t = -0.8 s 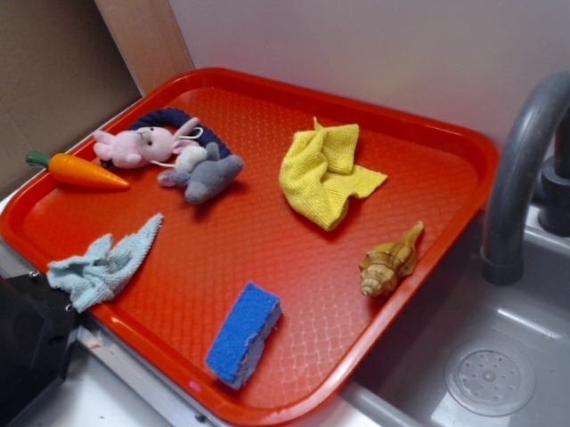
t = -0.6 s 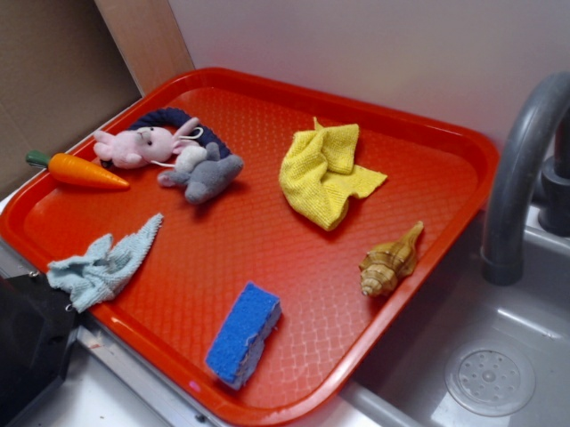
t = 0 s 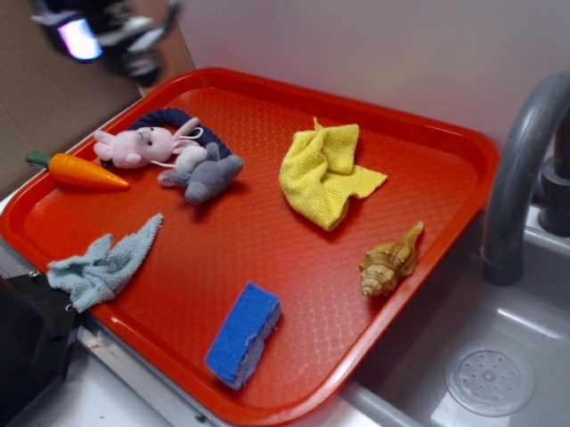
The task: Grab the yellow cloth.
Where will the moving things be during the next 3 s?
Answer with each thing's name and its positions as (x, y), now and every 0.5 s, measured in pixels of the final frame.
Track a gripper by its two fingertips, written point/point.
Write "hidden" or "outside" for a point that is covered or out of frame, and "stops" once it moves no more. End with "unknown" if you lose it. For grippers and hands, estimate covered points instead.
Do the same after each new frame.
robot's right gripper: (94, 48)/(139, 63) (181, 64)/(239, 53) (182, 64)/(240, 53) (252, 113)/(311, 108) (298, 152)/(350, 153) (313, 161)/(343, 164) (303, 148)/(321, 153)

